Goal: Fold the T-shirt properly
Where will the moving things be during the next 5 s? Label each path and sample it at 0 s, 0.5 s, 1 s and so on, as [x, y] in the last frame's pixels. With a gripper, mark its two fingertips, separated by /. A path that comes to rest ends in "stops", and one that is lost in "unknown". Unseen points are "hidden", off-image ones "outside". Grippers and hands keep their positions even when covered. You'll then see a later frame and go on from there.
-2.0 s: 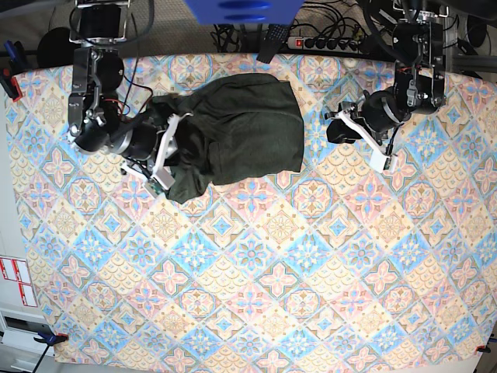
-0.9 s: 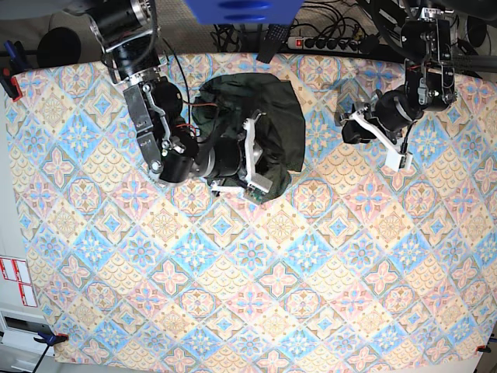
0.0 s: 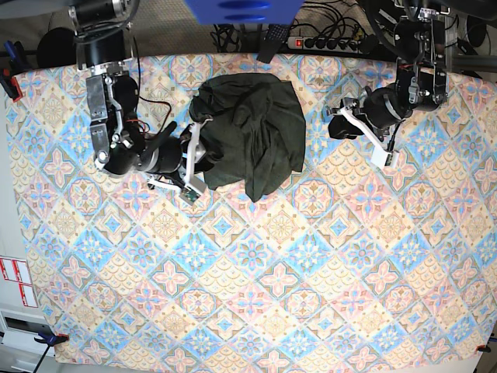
robot's left gripper: [340, 130]/[331, 129] [338, 130]/[329, 129] [322, 125]/[313, 124] [252, 125]/[247, 124] [266, 110]/[265, 110] [294, 101]/[293, 100] [293, 97]/[292, 96] [293, 99]/[292, 99] [293, 104]/[292, 104] [290, 128]/[289, 128] [291, 140]/[290, 140]
robot's right gripper: [221, 149]/[213, 157] [230, 122]/[225, 131] [241, 101]/[236, 110] [195, 153]/[187, 160] [193, 154]/[185, 161] [226, 164]/[220, 174] [243, 145]/[237, 153] [252, 148]/[246, 156] [297, 133]/[292, 142] [273, 168]/[269, 175] [247, 181]/[245, 183]

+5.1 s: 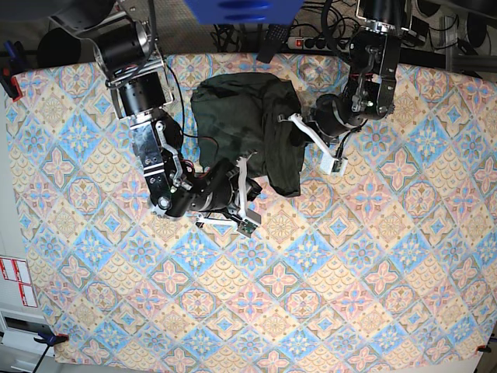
dark green T-shirt: [249, 127] [250, 127] [253, 127] [253, 127] [253, 127] [253, 128] [252, 128] [251, 128] [243, 140] stops
robot's left gripper: [293, 135]/[292, 135] [320, 94]/[319, 94] [313, 103]/[312, 103] [308, 110]/[307, 109] [266, 106]/[265, 106] [289, 87]/[289, 87] [252, 82]/[251, 82] [261, 87]/[260, 87] [273, 123]/[272, 122] [266, 153]/[265, 153] [296, 161]/[295, 160]
robot's right gripper: [249, 181]/[247, 184] [249, 177]/[247, 179] [276, 143]/[275, 145] [285, 150]/[284, 153] [269, 170]/[267, 173] [250, 172]/[248, 175] [251, 174]/[249, 176] [208, 169]/[206, 172] [183, 140]/[182, 142] [186, 125]/[184, 128] [176, 124]/[175, 127]

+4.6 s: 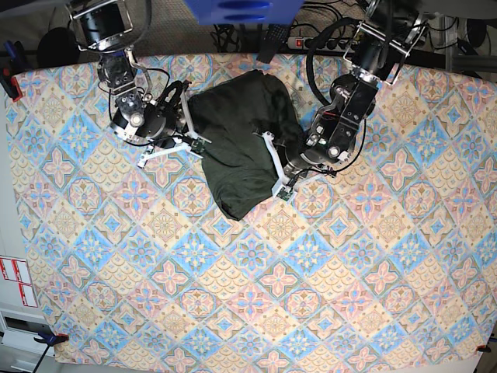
dark green T-shirt: [245, 142] [246, 142] [246, 141] [246, 141] [245, 142] [238, 145] stops
robot's left gripper: [269, 158]/[268, 157] [305, 168]/[305, 168] [312, 169]/[312, 169] [326, 152]/[322, 154] [298, 124]/[294, 126] [274, 142]/[270, 143] [272, 149]/[271, 149] [242, 118]/[241, 118] [269, 113]/[268, 113] [296, 123]/[295, 122] [268, 133]/[267, 132]
robot's right gripper: [179, 124]/[177, 127] [176, 124]/[174, 127] [177, 124]/[175, 127] [178, 124]/[176, 127] [175, 131]/[173, 134] [194, 102]/[192, 105] [201, 110]/[200, 113] [201, 108]/[199, 111] [206, 101]/[205, 104] [192, 111]/[190, 113] [191, 119]/[189, 122]

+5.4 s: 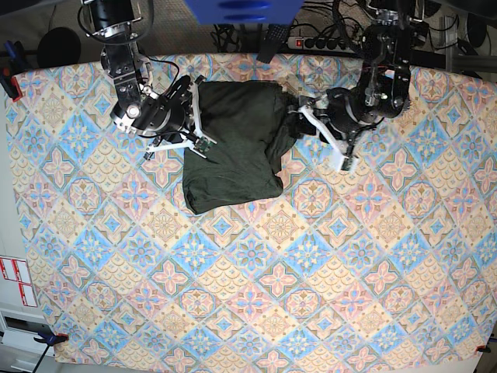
dark green T-shirt: [237, 145] [237, 144] [237, 145] [239, 144] [244, 142] [245, 142] [245, 142] [245, 142] [242, 143] [221, 145] [182, 149]
robot's left gripper: [310, 132]/[288, 126] [302, 135]/[277, 133] [245, 122]/[236, 120] [287, 120]/[278, 118] [306, 132]/[296, 131] [374, 161]/[366, 164] [394, 148]/[387, 151] [393, 141]/[386, 145] [391, 143]/[384, 147] [379, 146]/[371, 149] [348, 146]/[340, 148]
robot's right gripper: [191, 119]/[189, 122] [190, 119]/[188, 122] [189, 120]/[187, 123] [189, 119]/[187, 122] [191, 117]/[189, 120] [242, 100]/[241, 104] [262, 121]/[260, 124] [278, 128]/[277, 129] [285, 116]/[285, 117] [233, 132]/[233, 133] [197, 140]/[196, 140]

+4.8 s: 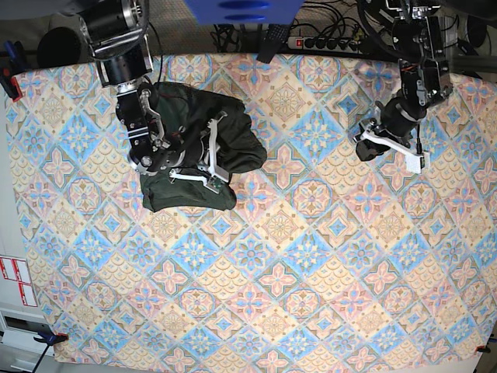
dark green T-shirt: [197, 146] [164, 152] [151, 153] [151, 153] [151, 153] [147, 153] [137, 152] [132, 151] [134, 153] [137, 156] [140, 159]
robot's left gripper: [364, 150]/[357, 153] [306, 138]/[297, 137] [296, 135]/[287, 134] [296, 136]/[287, 135] [292, 138]/[283, 137] [291, 145]/[282, 144] [294, 140]/[284, 138] [312, 130]/[303, 130] stops
robot's right gripper: [211, 138]/[210, 139] [171, 147]/[171, 148] [174, 124]/[173, 125] [177, 112]/[177, 113] [174, 110]/[173, 111] [165, 107]/[164, 107] [145, 99]/[144, 100] [116, 97]/[116, 97] [115, 78]/[115, 78] [127, 83]/[126, 84] [143, 97]/[142, 97]

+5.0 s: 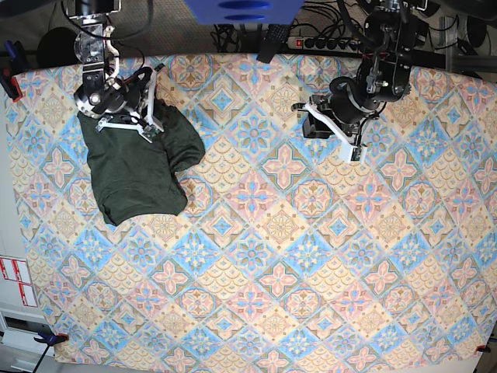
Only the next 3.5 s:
robot's left gripper: [312, 130]/[303, 129] [312, 130]/[303, 129] [311, 121]/[301, 120] [361, 96]/[352, 96] [363, 39]/[362, 39] outside outside outside
robot's right gripper: [143, 97]/[142, 97] [147, 98]/[147, 99] [146, 94]/[145, 95] [107, 49]/[106, 50] [90, 8]/[90, 9] outside outside outside

